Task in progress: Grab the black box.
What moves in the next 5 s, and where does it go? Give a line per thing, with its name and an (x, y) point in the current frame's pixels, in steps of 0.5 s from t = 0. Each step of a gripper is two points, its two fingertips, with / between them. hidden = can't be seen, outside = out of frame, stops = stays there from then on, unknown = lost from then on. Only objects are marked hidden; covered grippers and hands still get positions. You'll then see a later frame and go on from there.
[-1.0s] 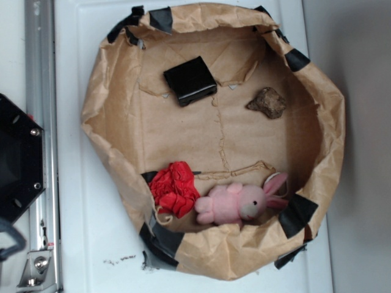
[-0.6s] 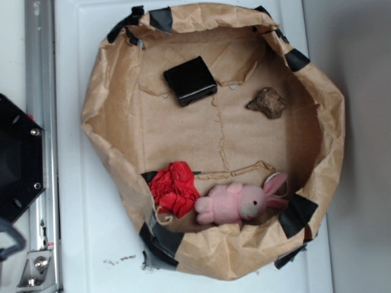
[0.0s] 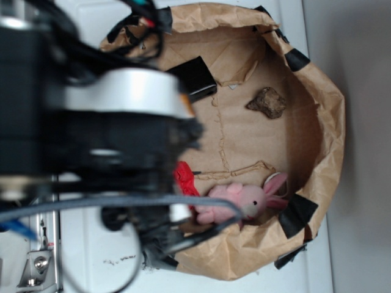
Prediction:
robot's right gripper: (133, 146)/(154, 226) (178, 113)/(203, 170) (154, 88)/(181, 141) (154, 87)/(181, 140) (175, 75)/(200, 124) (178, 72)/(203, 121) (187, 65)/(212, 113) (191, 57)/(215, 105) (176, 100)/(196, 148) (174, 113)/(192, 160) (184, 116)/(203, 160)

